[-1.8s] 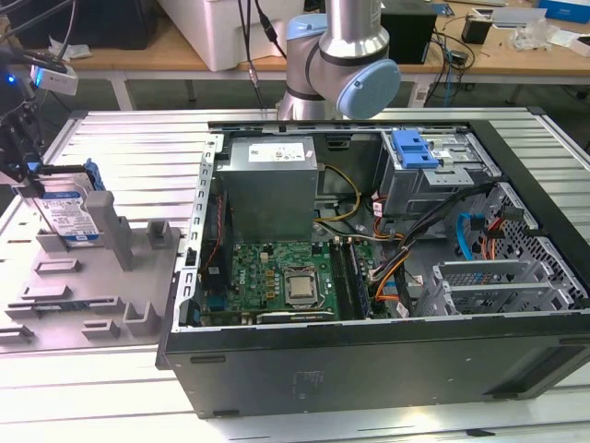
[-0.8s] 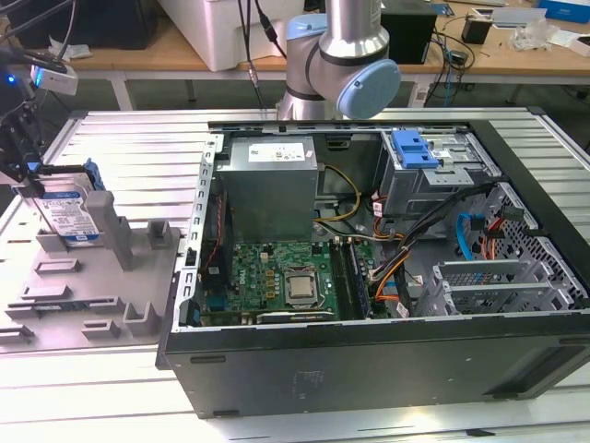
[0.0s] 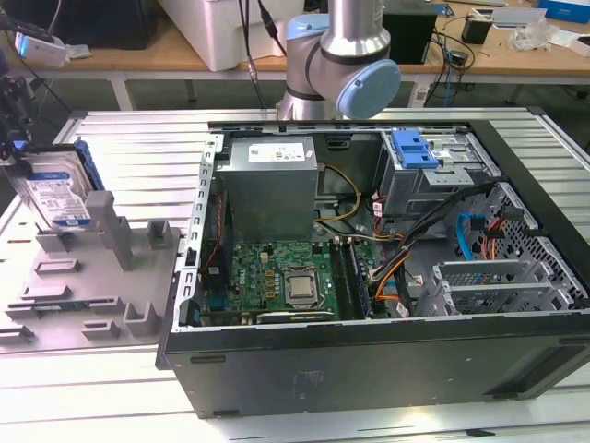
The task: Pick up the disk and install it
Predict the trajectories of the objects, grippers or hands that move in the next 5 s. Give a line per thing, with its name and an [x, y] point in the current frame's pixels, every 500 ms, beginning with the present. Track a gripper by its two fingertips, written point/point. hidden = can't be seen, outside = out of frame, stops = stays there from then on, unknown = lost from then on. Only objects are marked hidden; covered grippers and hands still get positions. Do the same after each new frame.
hard disk in blue caddy: [58, 187] [50, 173] [43, 160] [36, 150] [31, 140] [27, 131] [23, 123] [20, 115] [16, 106] stops
gripper: [33, 171]/[25, 184] [19, 149]/[10, 162] [12, 139]/[3, 151] [6, 129]/outside outside outside outside outside outside outside outside

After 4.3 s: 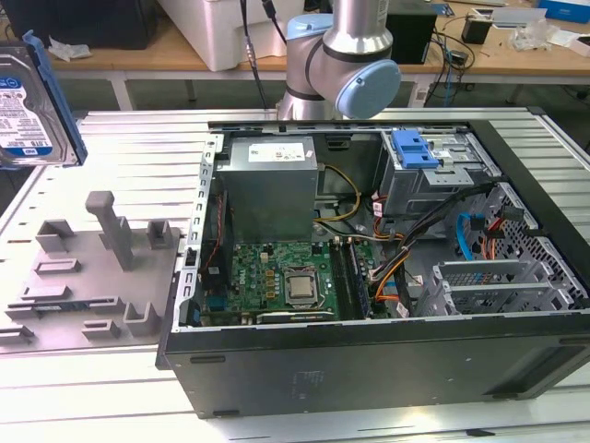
hard disk in blue caddy: [15, 102] [15, 102] [20, 103] [29, 103] [36, 104] [44, 103] [49, 105] [56, 107] [65, 110] [75, 113] [84, 117]
gripper: outside outside outside outside outside [8, 74]/outside [12, 73]/[0, 86] [16, 75]/[5, 87] [23, 76]/[12, 89] [32, 79]/[21, 93] [41, 82]/[31, 96]

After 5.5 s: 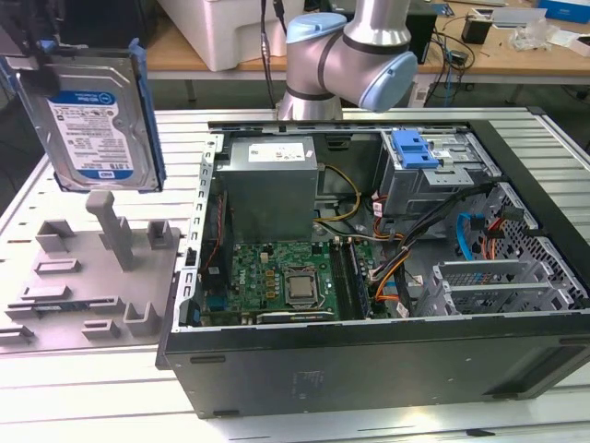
hard disk in blue caddy: [93, 120] [126, 127] [158, 134] [191, 140] [226, 147] [261, 153] [296, 160] [326, 165] [347, 168] [369, 172] [390, 176]
gripper: [63, 88]/[53, 103] [94, 95]/[86, 111] [136, 102]/[131, 118] [169, 107]/[165, 124] [207, 113]/[205, 130] [235, 117]/[235, 136] [266, 123]/[268, 141] [303, 129]/[308, 148] [344, 136]/[351, 156] [362, 138]/[371, 159] [362, 138]/[371, 159]

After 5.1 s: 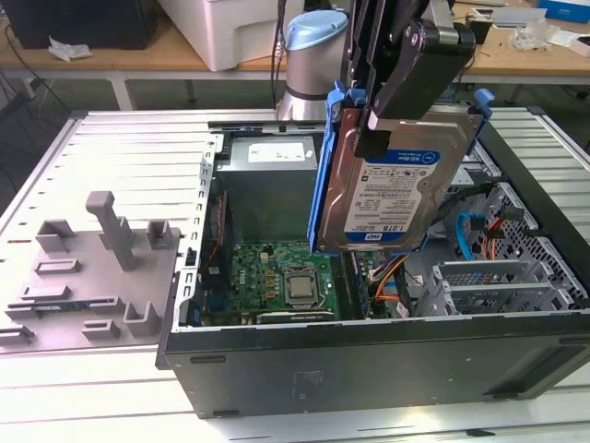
hard disk in blue caddy: [395, 176] [396, 176] [398, 176] [400, 176] [404, 176] [407, 176] [410, 175] [413, 176] [417, 177] [425, 177] [437, 178]
gripper: [362, 138]/[371, 159] [362, 138]/[371, 159] [363, 138]/[372, 159] [369, 139]/[378, 159] [374, 139]/[384, 160] [374, 140]/[384, 160] [374, 139]/[385, 160] [375, 140]/[385, 161] [379, 141]/[390, 162] [389, 141]/[400, 162] [403, 141]/[415, 163]

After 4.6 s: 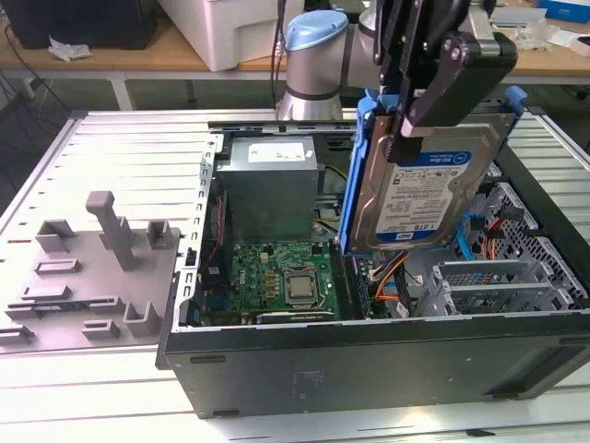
hard disk in blue caddy: [427, 177] [440, 178] [452, 179] [465, 180] [478, 181] [487, 182] [495, 183] [502, 184] [509, 184] [515, 185] [518, 185]
gripper: [392, 141]/[403, 163] [407, 141]/[419, 163] [425, 142]/[438, 163] [437, 143]/[451, 164] [448, 145]/[463, 166] [455, 148]/[470, 170] [463, 149]/[478, 171] [470, 148]/[485, 170] [480, 147]/[494, 169] [485, 147]/[500, 169] [485, 147]/[500, 169]

